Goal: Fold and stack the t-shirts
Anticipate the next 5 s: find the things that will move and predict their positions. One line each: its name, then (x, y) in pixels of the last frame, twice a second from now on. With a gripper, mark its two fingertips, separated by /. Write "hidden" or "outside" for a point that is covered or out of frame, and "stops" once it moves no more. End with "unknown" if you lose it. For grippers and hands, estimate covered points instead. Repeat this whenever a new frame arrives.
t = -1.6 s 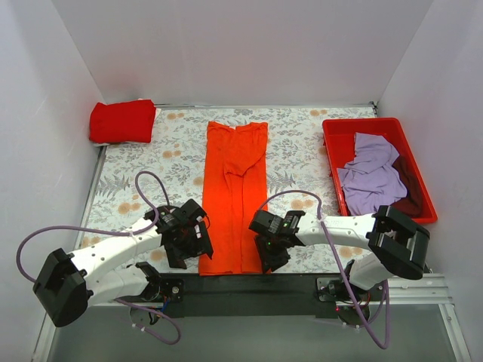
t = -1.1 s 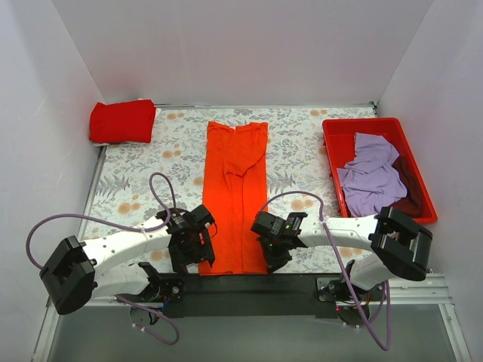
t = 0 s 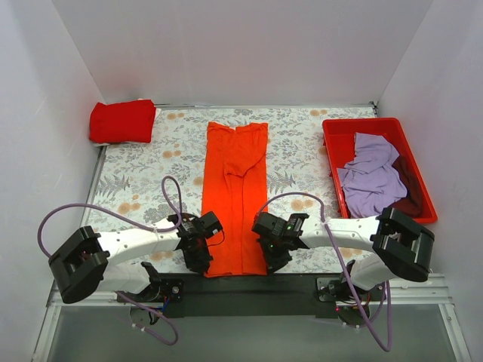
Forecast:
orange t-shirt: (235, 199) (235, 189) (235, 178) (235, 171) (235, 170) (235, 170) (235, 171) (232, 179) (232, 179) (231, 176) (231, 174)
robot's left gripper: (204, 273)/(206, 272) (213, 241)/(215, 240) (207, 189)/(209, 189) (206, 174)/(208, 173) (200, 175)/(213, 171) (209, 190)/(217, 187) (213, 206)/(221, 204) (210, 216)/(218, 213) (199, 209)/(207, 204) (198, 217)/(206, 212) (204, 215)/(211, 211)
robot's right gripper: (269, 273)/(269, 273) (277, 245)/(277, 245) (273, 190)/(273, 190) (270, 172)/(270, 172) (268, 176)/(274, 174) (253, 183)/(256, 182) (248, 175)/(249, 175) (242, 158)/(245, 157) (209, 195)/(211, 194) (214, 171)/(215, 171) (232, 171)/(234, 171)

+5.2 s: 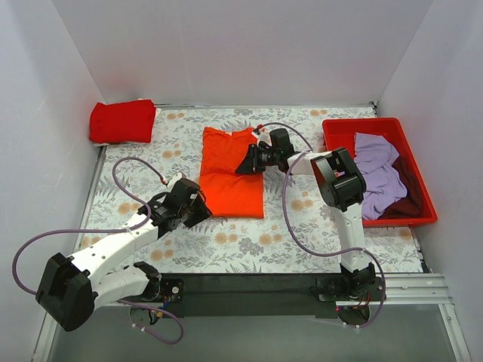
orange t-shirt: (232, 174) (234, 173) (235, 173) (235, 174) (231, 183) (229, 190) (227, 191) (226, 193) (228, 195) (230, 196) (233, 197)
robot's left gripper: (204, 218)/(211, 213) (204, 220)/(211, 216) (195, 218)/(204, 213) (202, 214)/(209, 210) (206, 232)/(208, 231) (204, 237)/(206, 236) (202, 239)/(204, 238) (201, 241)/(202, 240) stops
robot's right gripper: (236, 171)/(238, 171) (247, 156)/(252, 157) (260, 208)/(269, 207) (263, 214)/(273, 214) (263, 219)/(273, 218) (259, 229)/(269, 226) (261, 229)/(269, 227) (259, 233)/(266, 231) (258, 236)/(266, 233) (262, 240)/(265, 239) (263, 241)/(263, 241)

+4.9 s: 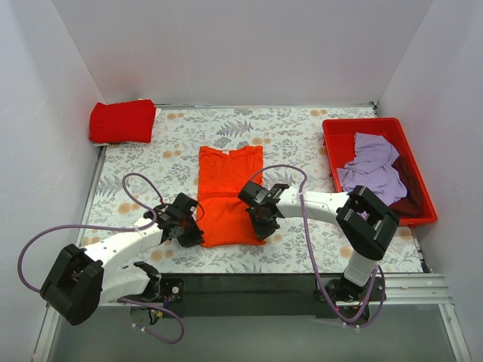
orange t-shirt: (231, 197) (241, 199) (251, 202) (255, 197) (256, 191) (258, 189) (260, 188) (260, 188) (260, 186) stops
robot's left gripper: (202, 242)/(203, 241) (210, 259)/(212, 258) (221, 237)/(223, 237) (218, 194)/(220, 194) (225, 174)/(226, 173) (227, 167)/(228, 167) (211, 170)/(223, 163) (220, 178)/(234, 173) (238, 177)/(243, 175) (232, 166)/(239, 162) (226, 181)/(234, 176)
robot's right gripper: (262, 241)/(262, 241) (283, 271)/(283, 271) (293, 248)/(293, 248) (290, 206)/(290, 206) (293, 186)/(293, 186) (292, 183)/(292, 183) (296, 178)/(303, 177) (290, 170)/(297, 168) (282, 180)/(287, 179) (283, 155)/(286, 156) (272, 175)/(276, 176)

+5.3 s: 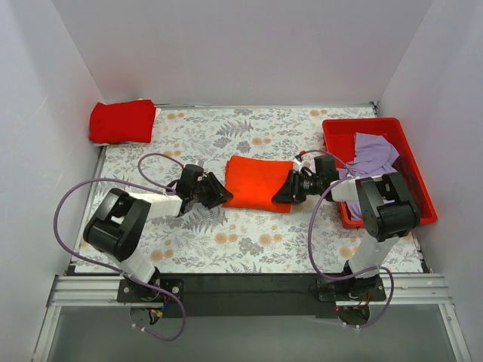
robot's left gripper: (226, 201)/(232, 196) (218, 220)/(223, 215) (212, 219)/(219, 213) (224, 186)/(231, 180) (229, 169)/(231, 167) (222, 167)/(227, 163) (186, 159)/(207, 146) (161, 204)/(182, 188) (158, 205)/(178, 187) (162, 205)/(182, 187) (181, 211)/(195, 195)
robot's right gripper: (272, 198)/(276, 200) (271, 194)/(274, 195) (244, 206)/(247, 208) (251, 179)/(254, 180) (271, 162)/(275, 165) (276, 160)/(280, 162) (248, 180)/(259, 175) (214, 217)/(224, 205) (219, 218)/(225, 210) (223, 216)/(225, 213) (226, 214)/(226, 214)

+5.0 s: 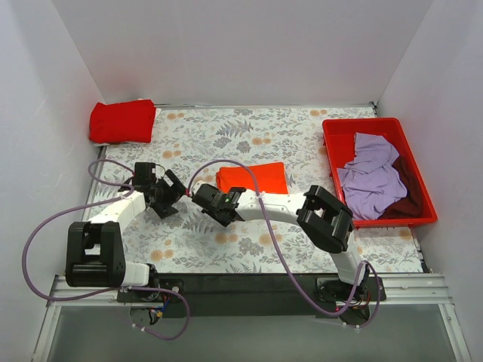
orange t-shirt: (253, 191) (252, 192) (251, 192) (251, 192) (244, 185) (218, 169) (191, 147) (171, 121) (149, 115) (133, 114) (129, 117)
robot's left gripper: (177, 210)/(192, 194) (203, 212)/(213, 193) (222, 209)/(230, 192) (225, 206)/(225, 204) (216, 187)/(217, 187) (183, 155)/(185, 154) (165, 129)/(167, 128) (145, 103)/(147, 102) (121, 102)/(123, 102) (96, 102)/(97, 101) (82, 117)/(100, 107)
robot's right gripper: (226, 215)/(226, 215) (225, 210)/(225, 210) (226, 210)/(226, 210) (225, 212)/(225, 212) (247, 207)/(263, 196) (284, 219)/(305, 210) (283, 233)/(303, 225) (278, 229)/(298, 222) (278, 225)/(297, 218) stops

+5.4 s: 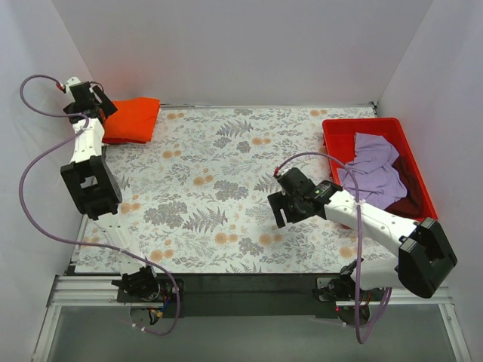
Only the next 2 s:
robot's left gripper: (91, 122)/(109, 109) (174, 147)/(198, 139) (114, 189)/(138, 175) (105, 209)/(126, 191) (109, 206)/(128, 189)
robot's right gripper: (278, 223)/(297, 216) (294, 203)/(320, 198) (322, 197)/(350, 195) (340, 197)/(367, 198) (340, 197)/(368, 198)

